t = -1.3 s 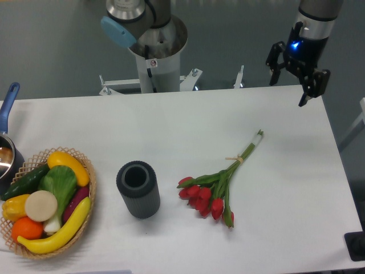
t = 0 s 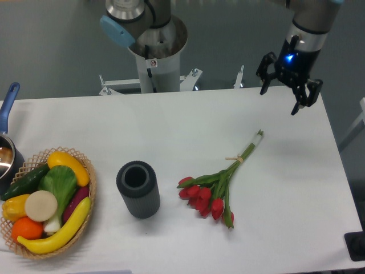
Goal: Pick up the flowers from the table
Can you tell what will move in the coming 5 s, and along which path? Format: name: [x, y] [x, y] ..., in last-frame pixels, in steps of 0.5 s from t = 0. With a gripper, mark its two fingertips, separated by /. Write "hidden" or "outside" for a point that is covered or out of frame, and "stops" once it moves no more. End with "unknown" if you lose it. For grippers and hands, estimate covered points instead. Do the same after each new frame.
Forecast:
bouquet of red tulips: [219, 182] [219, 182] [219, 182] [219, 182] [219, 182] [219, 182] [219, 182] [219, 183] [220, 184] [227, 184] [242, 180]
gripper: [293, 112]/[264, 94] [273, 135]/[245, 116] [259, 159]/[233, 140] [249, 173]/[223, 155] [240, 180]/[215, 163] [239, 182]/[215, 165] [235, 186]/[213, 170] [231, 185]/[216, 174] [228, 182]/[219, 176] [233, 185]/[224, 178] [259, 176]/[247, 170]

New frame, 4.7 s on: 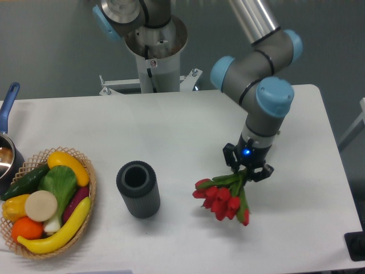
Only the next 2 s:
bouquet of red tulips: [233, 185] [248, 176] [267, 145] [285, 120] [287, 119]
gripper: [245, 183]/[235, 177] [264, 171]/[251, 166] [278, 153]/[262, 146] [284, 142]/[267, 135] [286, 142]/[269, 135]

